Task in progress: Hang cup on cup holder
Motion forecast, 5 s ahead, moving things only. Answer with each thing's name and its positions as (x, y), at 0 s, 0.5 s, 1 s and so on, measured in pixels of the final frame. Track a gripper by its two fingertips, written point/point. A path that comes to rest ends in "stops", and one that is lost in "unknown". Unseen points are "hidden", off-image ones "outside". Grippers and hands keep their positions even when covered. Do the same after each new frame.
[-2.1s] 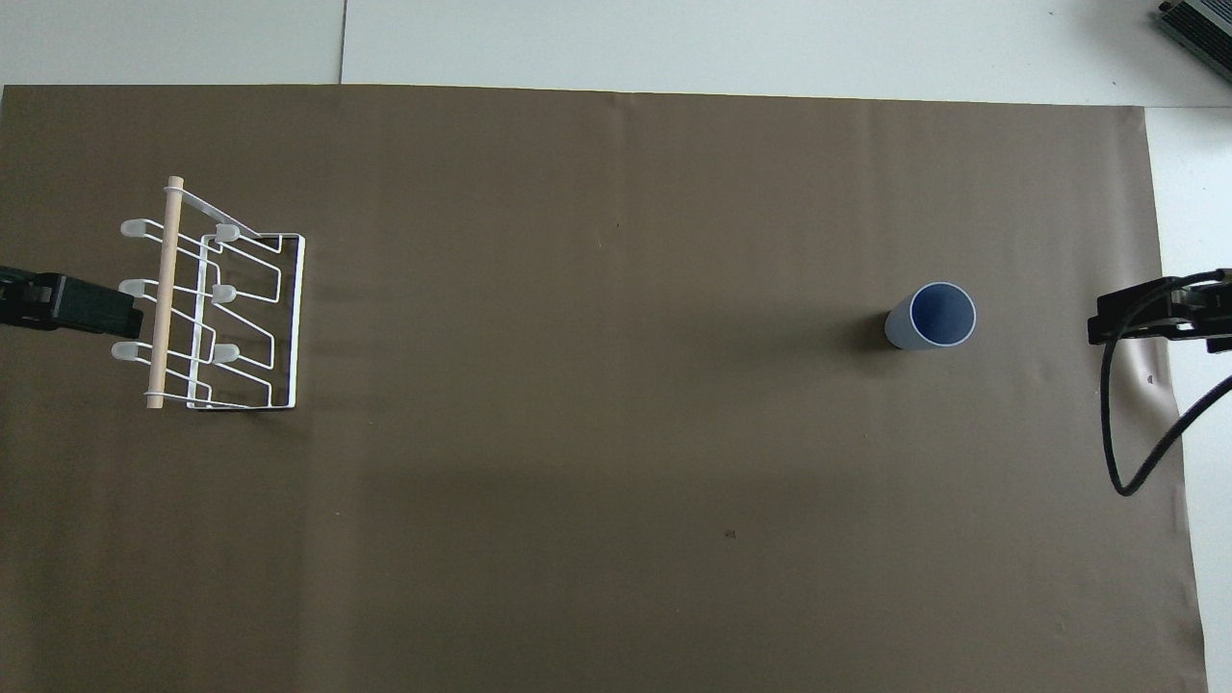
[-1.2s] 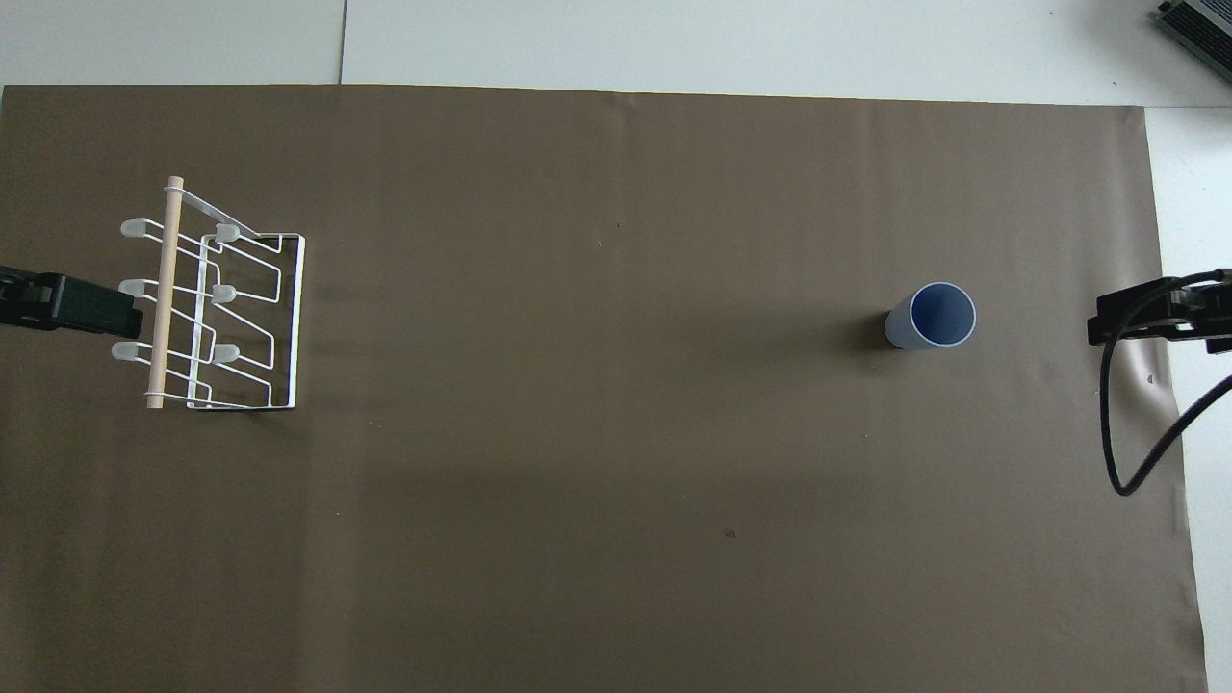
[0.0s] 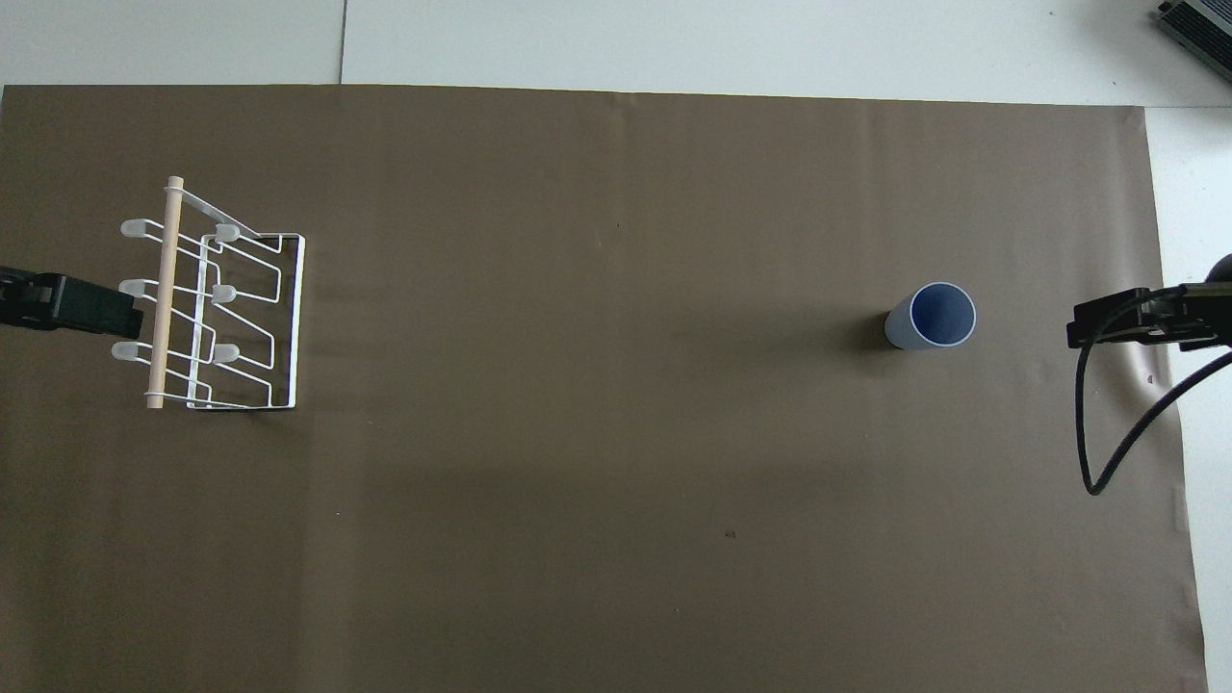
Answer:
blue plastic cup: (932, 318) (932, 318) (932, 318) (932, 318) (932, 318) (931, 317) (926, 311) (907, 285) (883, 261) (837, 252) (753, 240)
robot's left gripper: (135, 320)/(21, 309) (135, 320)/(21, 309) (135, 320)/(21, 309) (135, 320)/(21, 309) (135, 320)/(21, 309) (135, 320)/(21, 309) (135, 320)/(21, 309) (135, 320)/(21, 309) (135, 320)/(21, 309) (136, 320)/(22, 309) (194, 331)/(82, 329)
robot's right gripper: (1180, 338)/(1075, 335) (1110, 329)/(1023, 333) (1046, 309)/(969, 314) (1022, 299)/(949, 305) (1011, 300)/(943, 305) (981, 307)/(944, 309) (961, 307)/(958, 307) (944, 289)/(940, 289) (924, 260)/(921, 260) (863, 258)/(861, 257) (802, 241)/(801, 239)

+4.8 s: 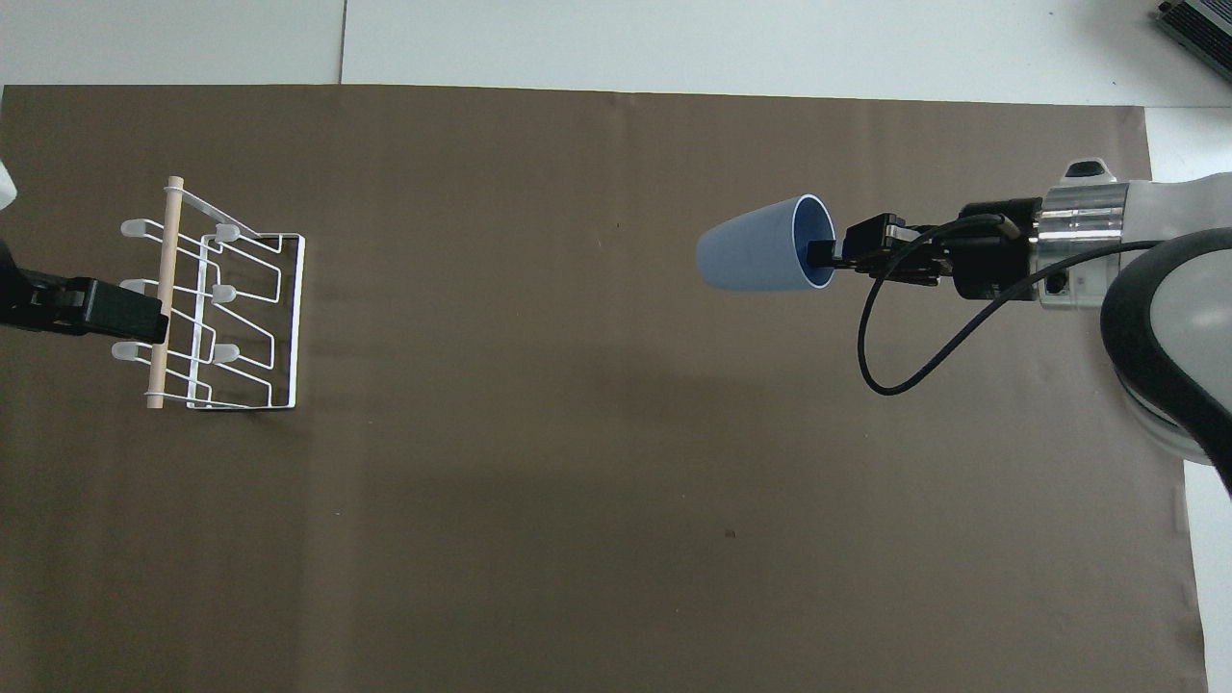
blue plastic cup: (768, 244) (729, 234) (701, 239) (661, 260) (631, 271) (618, 275) (618, 275) (619, 275) (627, 266) stops
robot's left gripper: (162, 326)/(49, 316) (241, 326)/(139, 343) (352, 272)/(271, 330) (460, 209)/(407, 309) (485, 144)/(451, 264) (508, 155)/(485, 275) (529, 183)/(514, 307) (566, 186)/(569, 310) (568, 180)/(582, 302) (582, 190)/(599, 308) (588, 197)/(602, 304)
robot's right gripper: (814, 255)/(812, 254) (775, 242)/(775, 241) (732, 257)/(732, 255) (676, 285)/(677, 283) (656, 292)/(657, 291) (657, 292)/(658, 291) (657, 293)/(658, 291) (661, 290)/(662, 288) (664, 283)/(665, 281) stops

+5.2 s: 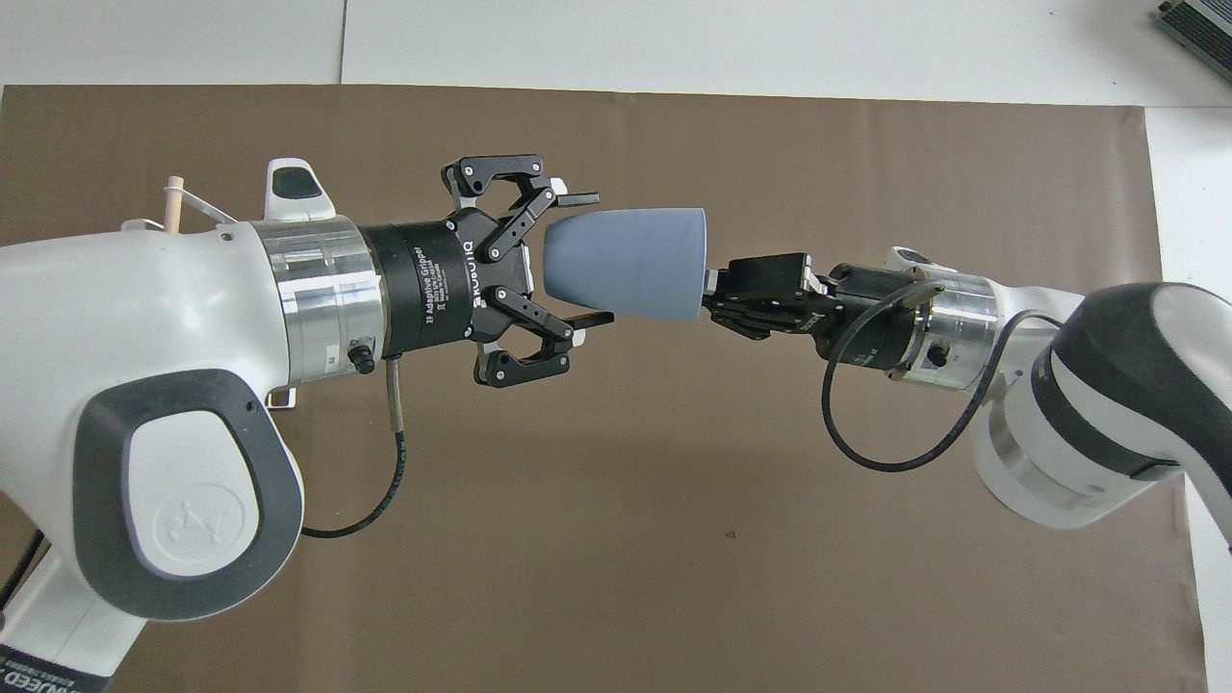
blue plastic cup: (628, 262) (628, 260) (627, 260) (618, 256) (609, 255) (552, 245) (478, 235) (388, 231) (247, 228) (220, 220) (212, 205)
robot's left gripper: (589, 201)/(603, 302) (589, 206)/(601, 300) (586, 207)/(598, 301) (578, 201)/(591, 296) (563, 199)/(574, 293) (510, 186)/(517, 276) (420, 179)/(414, 259) (302, 174)/(277, 243) (229, 174)/(177, 219) (212, 167)/(153, 199) (223, 167)/(166, 197)
robot's right gripper: (665, 279)/(666, 277) (665, 279)/(666, 277) (663, 280)/(663, 278) (657, 291)/(661, 277) (659, 299)/(666, 277) (717, 306)/(726, 283) (807, 334)/(793, 317) (887, 317)/(831, 310) (970, 296)/(889, 301) (1058, 295)/(963, 299) (1153, 334)/(1047, 319)

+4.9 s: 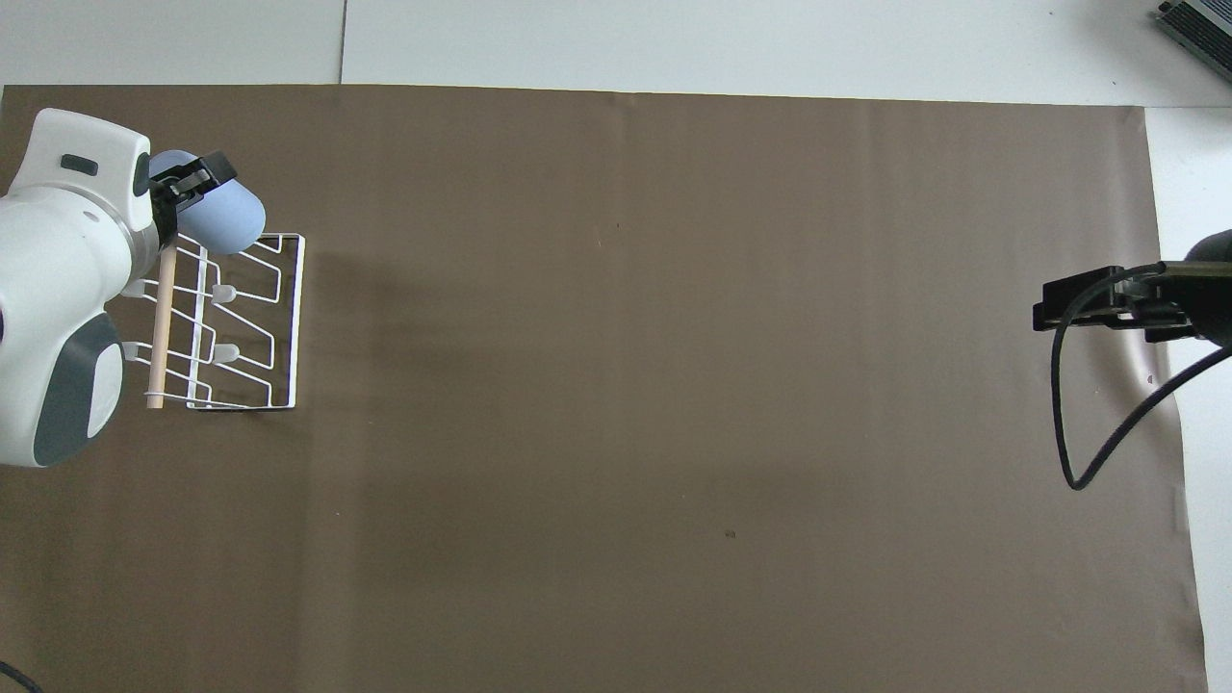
blue plastic cup: (208, 202) (223, 214) (229, 225) (233, 233) (247, 241) (258, 244) stops
robot's left gripper: (219, 165)/(161, 195) (236, 180)/(181, 208) (240, 194)/(186, 222) (242, 199)/(189, 227) (244, 195)/(179, 228) (239, 189)/(168, 224) (209, 204)/(122, 238) (200, 241)/(101, 266) (181, 265)/(76, 281) (149, 282)/(40, 285) (144, 309)/(34, 306)
robot's right gripper: (1145, 327)/(1040, 316) (1186, 341)/(1080, 320) (1200, 346)/(1090, 330) (1200, 347)/(1090, 333) (1196, 350)/(1086, 336) (1206, 352)/(1094, 338) (1205, 352)/(1094, 338) (1205, 356)/(1093, 341) stops

